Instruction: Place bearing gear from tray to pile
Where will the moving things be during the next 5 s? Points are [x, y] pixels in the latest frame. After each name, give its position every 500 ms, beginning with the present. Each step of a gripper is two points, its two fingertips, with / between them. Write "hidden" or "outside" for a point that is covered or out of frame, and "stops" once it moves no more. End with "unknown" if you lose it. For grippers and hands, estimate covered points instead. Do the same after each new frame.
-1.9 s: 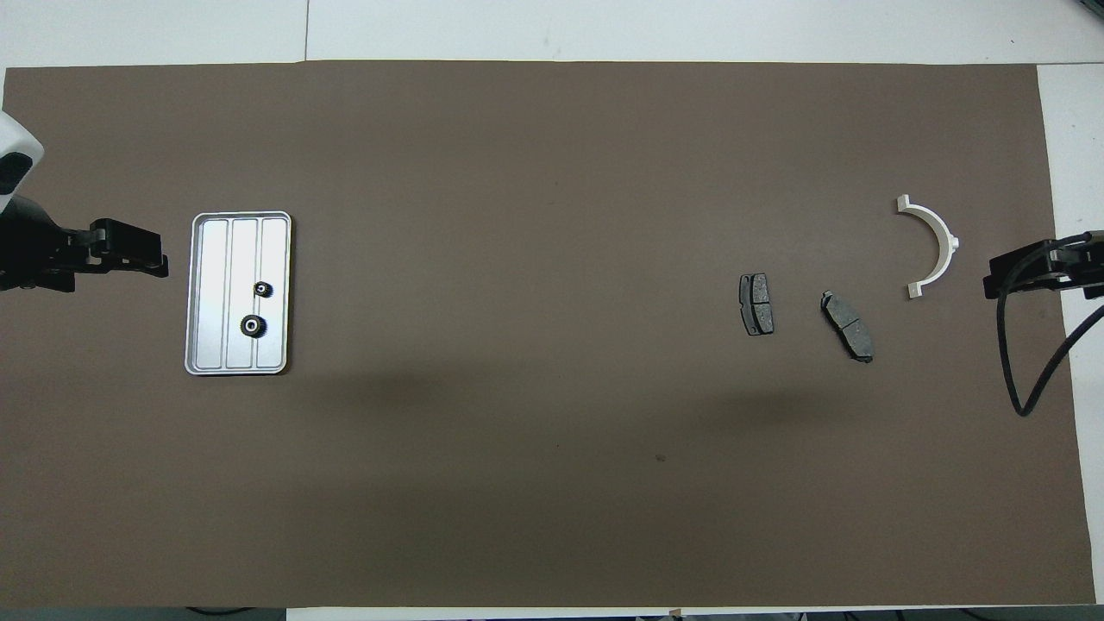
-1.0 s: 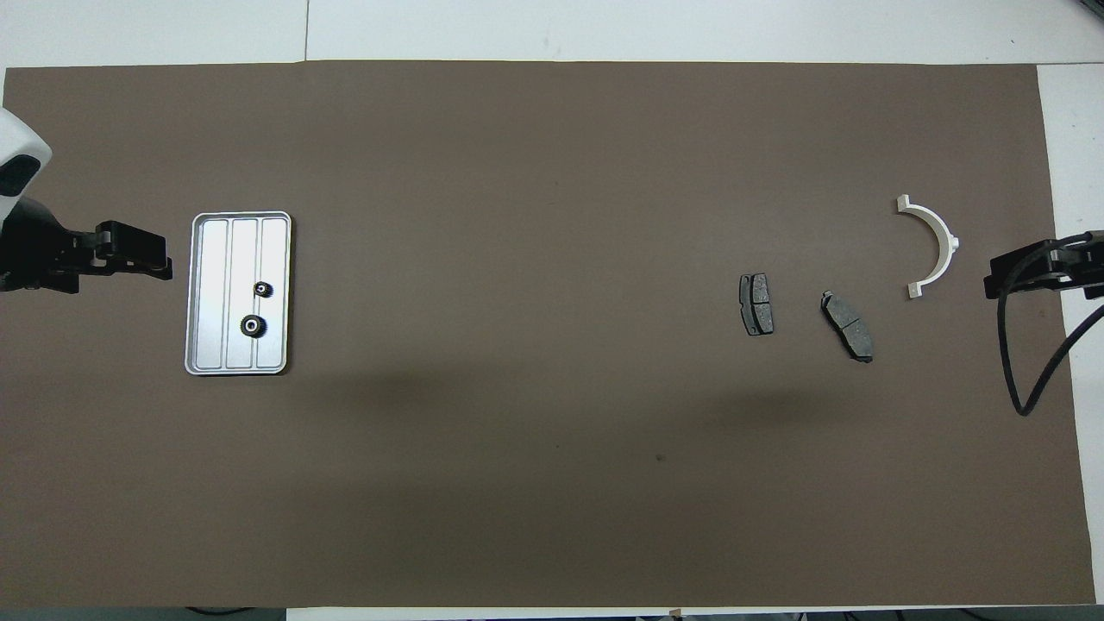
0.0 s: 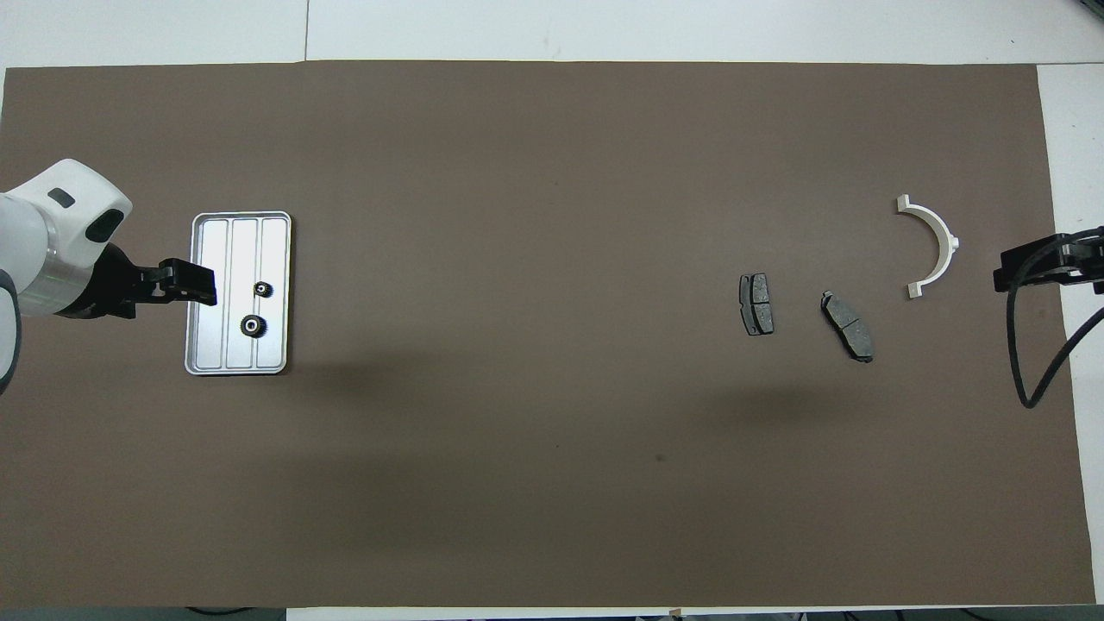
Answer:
larger black bearing gear: [254, 326] [254, 326] [254, 326] [254, 326] [254, 326] [254, 326] [254, 326] [254, 326] [254, 323] [338, 301] [398, 285]
robot's left gripper: [208, 294]/[131, 307] [204, 318]/[138, 330] [226, 307]/[166, 319] [255, 312]/[205, 323] [272, 312]/[223, 324] [277, 314]/[229, 326] [272, 318]/[230, 327] [269, 320]/[238, 327] [263, 319]/[241, 324] [311, 282]/[289, 292] [462, 266]/[442, 281]

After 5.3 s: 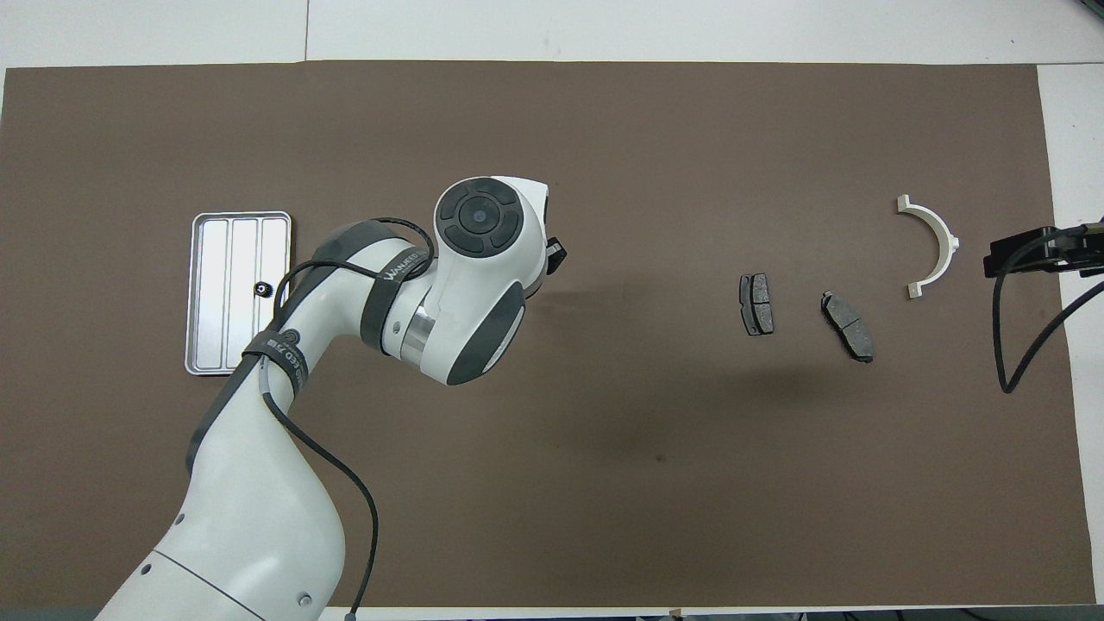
robot's left gripper: [530, 278]/[510, 292] [538, 297]/[519, 310] [537, 303]/[519, 315] [537, 300]/[519, 313] [540, 295]/[511, 316] [488, 252]/[442, 291] [354, 234]/[298, 262] [272, 255]/[217, 271] [278, 277]/[236, 289] stops
robot's right gripper: [1082, 265]/[992, 266] [1093, 263]/[1004, 265] [1016, 228]/[934, 232] [979, 223]/[899, 226] [984, 210]/[903, 213] [955, 208]/[877, 208] [753, 225]/[679, 217] [618, 282]/[548, 281] [568, 286]/[503, 288] [559, 274]/[497, 275] [558, 288]/[497, 290]

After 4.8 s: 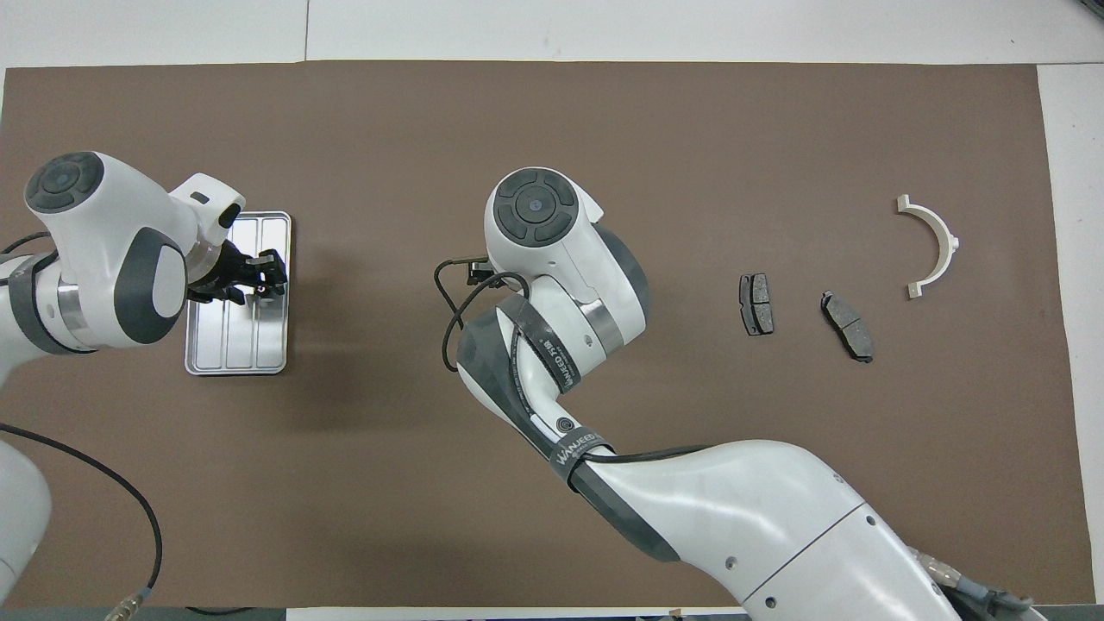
smaller black bearing gear: [262, 288] [262, 288] [262, 288] [262, 288] [262, 288] [269, 286] [286, 285] [299, 279] [355, 274] [443, 273] hidden
robot's left gripper: [277, 285]/[240, 295] [278, 280]/[242, 290] [278, 282]/[242, 292] [270, 285]/[253, 290] [269, 286]/[254, 290] [268, 285]/[253, 290] [292, 280]/[277, 286] [298, 277]/[284, 284] [353, 267]/[340, 275] [482, 268]/[470, 279] [539, 290]/[527, 300]
robot's right gripper: [556, 279]/[495, 280] [562, 296]/[503, 298] [555, 312]/[495, 314] [544, 315]/[485, 317] [548, 308]/[489, 310] [548, 307]/[495, 307] [545, 306]/[506, 306] [537, 306]/[514, 306] [568, 258]/[544, 258] [731, 187]/[708, 190] [848, 198]/[826, 203]

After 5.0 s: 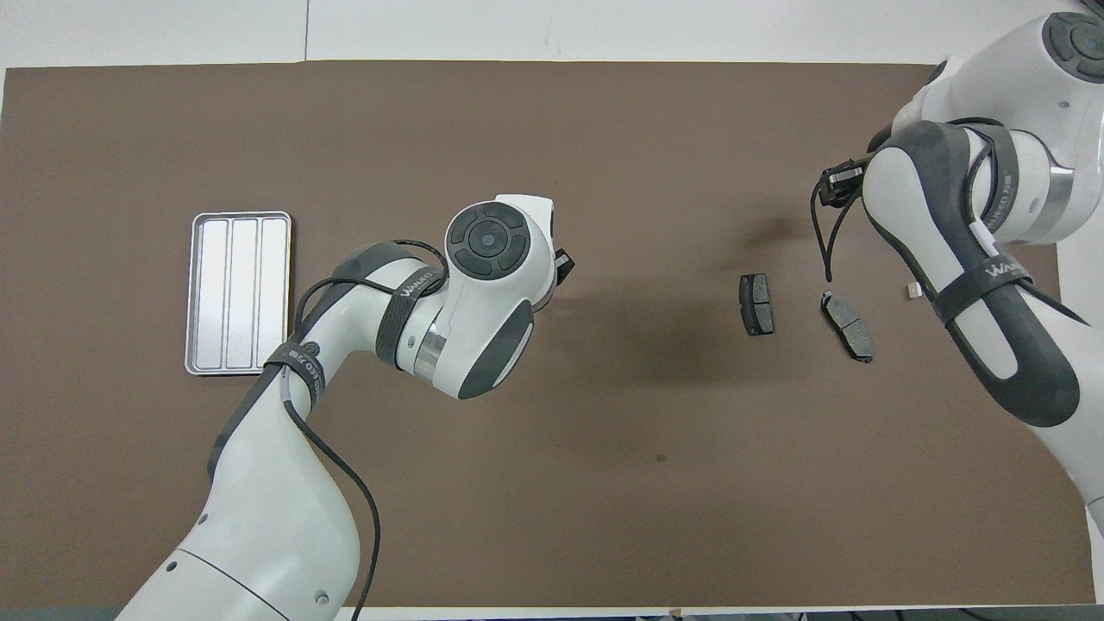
robot's left gripper: [540, 291]/[528, 301] [535, 291]/[523, 301] [536, 293]/[525, 302] [538, 295]/[526, 305] [548, 278]/[504, 313] [461, 230]/[414, 276] [309, 218]/[250, 266] [197, 246]/[128, 290] [174, 287]/[101, 327] [166, 269]/[93, 303] [172, 266]/[97, 296]
robot's right gripper: [846, 194]/[824, 198] [850, 227]/[828, 232] [870, 237]/[849, 242] [869, 240]/[848, 245] [879, 237]/[846, 245] [877, 219]/[824, 232] [777, 216]/[709, 226] [635, 278]/[565, 286] [576, 293]/[511, 301] [568, 292]/[507, 300] [557, 296]/[498, 304]

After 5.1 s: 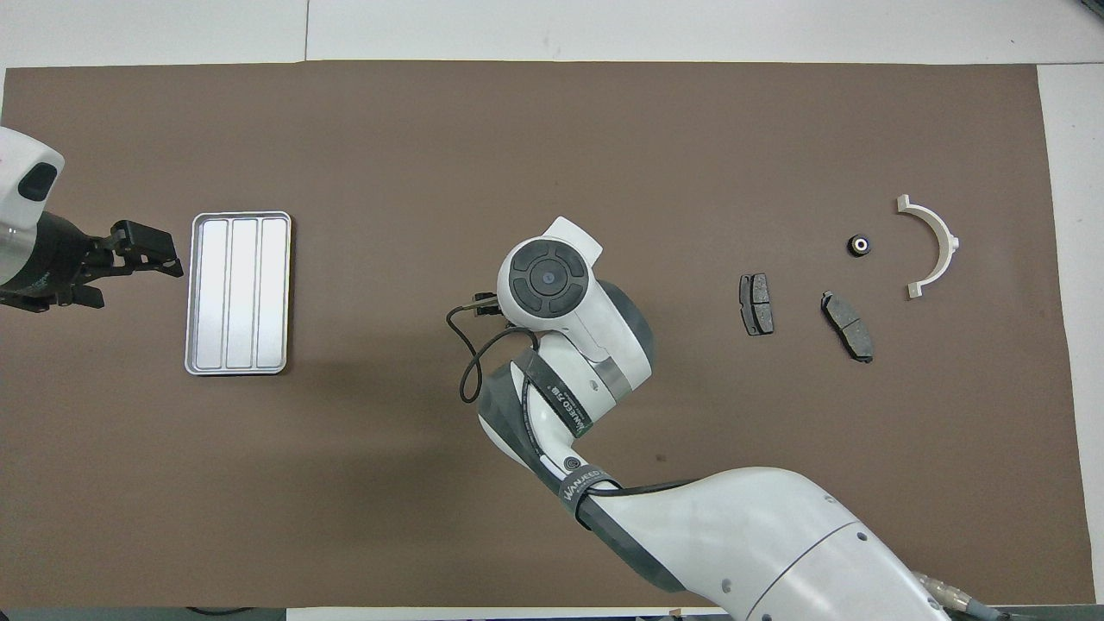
robot's left gripper: [172, 266]/[97, 296] [169, 265]/[94, 295] [163, 265]/[88, 295] [164, 267]/[87, 296] [147, 265]/[63, 293] [129, 262]/[41, 284] [125, 264]/[37, 286] [126, 263]/[38, 284] [132, 262]/[44, 281] stops
robot's right gripper: [558, 296]/[499, 304] [558, 292]/[504, 299] [558, 293]/[506, 300] [550, 295]/[514, 299] [540, 295]/[524, 297] [617, 242]/[601, 245] [759, 202]/[744, 207] [809, 225]/[795, 229] [810, 238]/[795, 242] [810, 243]/[789, 249] [861, 215]/[796, 225]

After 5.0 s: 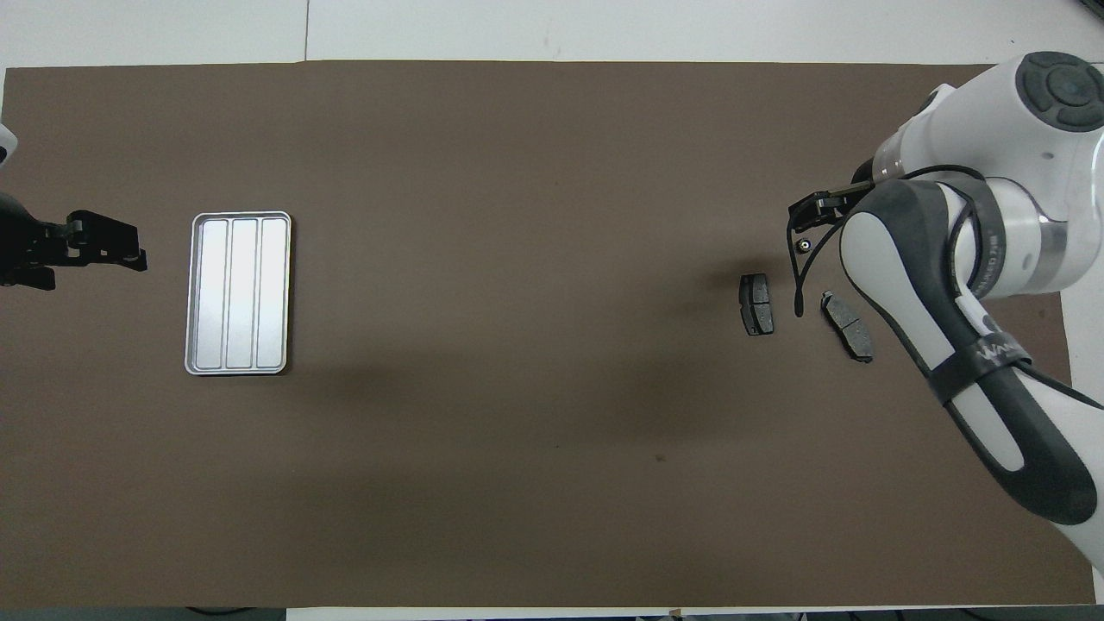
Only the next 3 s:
robot's right gripper: [865, 214]/[800, 224] [963, 209]/[880, 221] [1016, 243]/[923, 255] [1028, 265]/[934, 277] [1047, 271]/[952, 282] [1057, 274]/[961, 281] [1068, 276]/[970, 279]

